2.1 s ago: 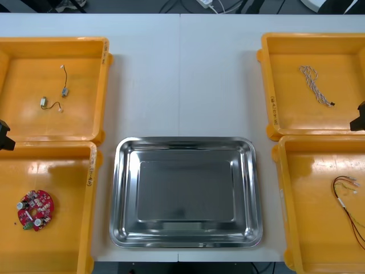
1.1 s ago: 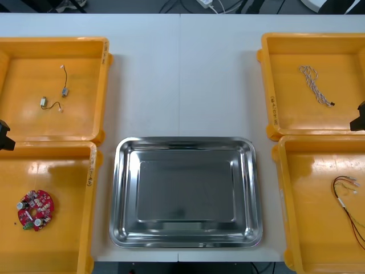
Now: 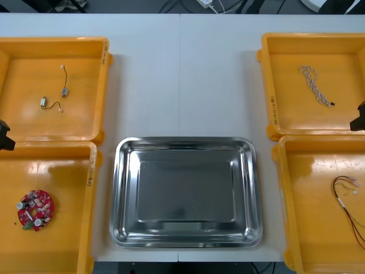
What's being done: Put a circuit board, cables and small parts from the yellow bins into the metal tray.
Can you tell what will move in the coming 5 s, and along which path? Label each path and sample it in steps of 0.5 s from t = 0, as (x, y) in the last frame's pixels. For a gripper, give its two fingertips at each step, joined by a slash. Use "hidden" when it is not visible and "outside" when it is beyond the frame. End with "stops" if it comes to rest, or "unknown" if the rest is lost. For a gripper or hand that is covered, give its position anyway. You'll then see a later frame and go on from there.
robot's left gripper: (13, 147)/outside (13, 147)/outside (13, 147)/outside (13, 147)/outside (13, 147)/outside (14, 149)/outside (14, 157)/outside (13, 180)/outside (19, 186)/(0, 176) (14, 199)/outside (11, 218)/outside
robot's right gripper: (352, 128)/outside (352, 128)/outside (352, 128)/outside (352, 128)/outside (352, 128)/outside (355, 129)/outside (354, 145)/outside (342, 167)/(364, 166) (337, 186)/(358, 185) (335, 196)/(355, 194) (332, 203)/(351, 199)

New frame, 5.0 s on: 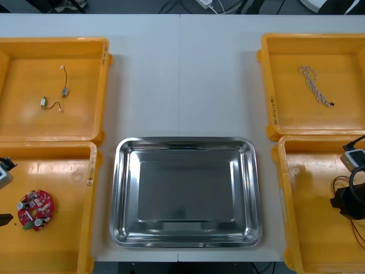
red, black and yellow wire harness: (350, 210) (350, 210) (350, 210) (348, 211) (350, 210) (359, 206) (364, 194) hidden hidden hidden (364, 162)
robot's left gripper: (11, 218)/outside (8, 220)/outside (18, 226)/(4, 210) (25, 232)/(12, 217) (30, 237)/(17, 222) (36, 234)/(23, 220) (37, 236)/(24, 221) (38, 235)/(25, 220) (42, 233)/(29, 219) (37, 227)/(34, 224) (32, 231)/(30, 228)
robot's right gripper: (332, 203)/(351, 199) (328, 202)/(345, 195) (325, 202)/(342, 196) (330, 200)/(337, 198) (333, 199)/(334, 199) (345, 196)/(346, 196) (362, 182)/(362, 182) outside outside outside outside

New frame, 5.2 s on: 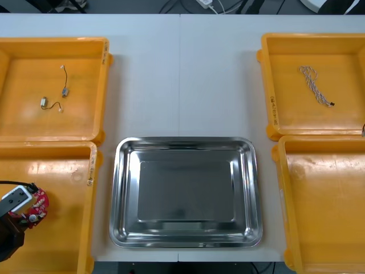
round red circuit board: (31, 207) (23, 190) (33, 181) (48, 175) (63, 170) (83, 173) (102, 176) (117, 181) (131, 186) (144, 191) (151, 197)
red, black and yellow wire harness: (364, 162) (364, 155) (351, 157) (334, 161) (320, 164) (318, 162) (317, 160) (316, 161) stops
robot's left gripper: (27, 226)/(25, 223) (15, 207)/(13, 204) (14, 200)/(11, 196) (34, 190)/(30, 188) (69, 189)/(65, 188) (91, 189)/(87, 187) (110, 195)/(106, 194) (132, 196)/(128, 195) (145, 201)/(141, 201) (154, 205)/(150, 204) (161, 213)/(157, 212)
robot's right gripper: outside outside (345, 137)/(345, 137) (316, 142)/(316, 142) (308, 146)/(309, 146) (307, 141)/(307, 140) (306, 141)/(306, 141) (305, 142)/(306, 142) (303, 145)/(303, 145) stops

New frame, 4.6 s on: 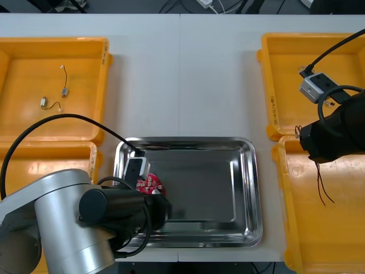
round red circuit board: (146, 192) (152, 198) stops
red, black and yellow wire harness: (314, 163) (314, 163) (314, 163) (314, 164) (305, 170) (281, 178) (261, 187) (244, 195) (234, 204) (232, 208) (228, 214)
robot's left gripper: (155, 206)/(151, 206) (161, 212)/(157, 212) (162, 213)/(158, 212) (172, 211)/(153, 210) (173, 209)/(153, 207) (166, 203)/(146, 203) (147, 180)/(127, 182) (122, 159)/(101, 159) (93, 143)/(72, 140) (76, 121)/(55, 121) (56, 111)/(36, 107)
robot's right gripper: (303, 145)/(303, 145) (303, 145)/(303, 145) (303, 145)/(303, 145) (302, 145)/(303, 145) (298, 148)/(299, 148) (267, 162)/(267, 162) (246, 176)/(246, 176) (228, 184)/(228, 183) (221, 203)/(221, 202) (221, 209)/(221, 208) (213, 214)/(213, 214)

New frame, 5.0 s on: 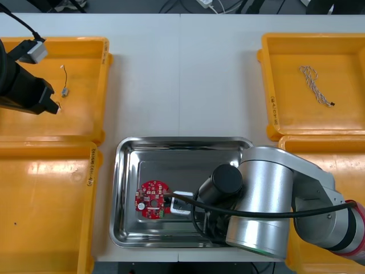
small silver part with black lead: (50, 104) (50, 104) (50, 104) (49, 105) (49, 105) (49, 105) (47, 106) (45, 107) (42, 107) (40, 105) (56, 103)
robot's left gripper: (56, 111)/(36, 107) (39, 113)/(19, 111) (39, 104)/(21, 102) (40, 99)/(22, 98) (47, 102)/(30, 101) (49, 105)/(32, 103) (43, 103)/(40, 103) (44, 105)/(41, 105) (34, 106)/(30, 106) (30, 103)/(26, 102) (49, 101)/(45, 99)
robot's right gripper: (213, 214)/(213, 214) (207, 221)/(207, 221) (207, 220)/(207, 220) (207, 218)/(207, 217) (205, 226)/(208, 204) (214, 225)/(217, 204) (214, 198)/(220, 177) (241, 151)/(250, 132) (277, 98)/(292, 86) (301, 88)/(319, 80) (313, 89)/(331, 82)

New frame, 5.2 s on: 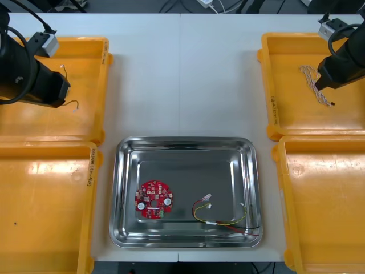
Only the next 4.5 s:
small silver part with black lead: (67, 102) (100, 115) (131, 133) (149, 155) (153, 166) (154, 167) (154, 166) stops
robot's left gripper: (60, 100)/(56, 100) (94, 112)/(89, 111) (126, 132)/(122, 131) (145, 152)/(141, 151) (148, 161)/(144, 160) (150, 162)/(146, 161) (153, 162)/(142, 160) (159, 164)/(141, 160) (157, 165)/(138, 161) (141, 138)/(122, 137)
robot's right gripper: (318, 88)/(336, 81) (333, 84)/(352, 79) (331, 79)/(349, 74) (321, 82)/(337, 78) (318, 89)/(332, 82) (312, 92)/(326, 86) (308, 94)/(322, 88) (307, 97)/(321, 91) (310, 94)/(318, 91) (314, 92)/(314, 92)

